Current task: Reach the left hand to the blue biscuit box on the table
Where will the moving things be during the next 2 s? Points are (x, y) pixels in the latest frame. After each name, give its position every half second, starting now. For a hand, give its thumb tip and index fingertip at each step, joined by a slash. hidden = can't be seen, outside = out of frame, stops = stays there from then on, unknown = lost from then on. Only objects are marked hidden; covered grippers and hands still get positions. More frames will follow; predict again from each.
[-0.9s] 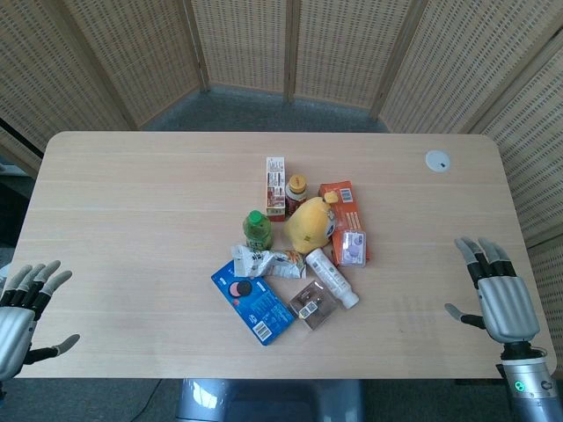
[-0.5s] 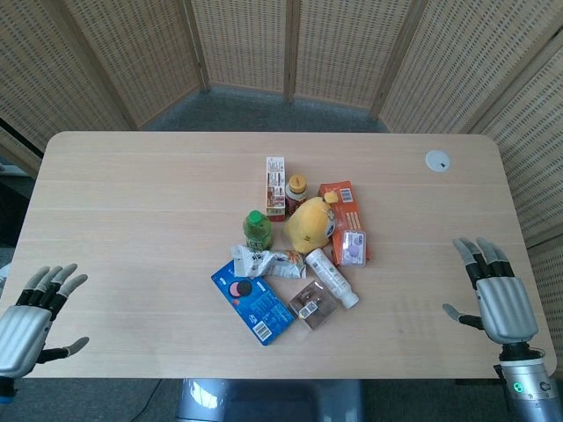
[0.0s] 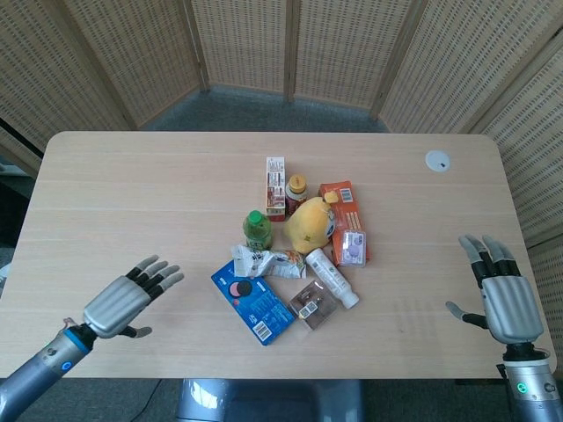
left robot hand: (151, 330)/(183, 275) (195, 328)/(238, 287) (228, 329)/(273, 297) (241, 326)/(279, 300) (249, 324)/(283, 302)

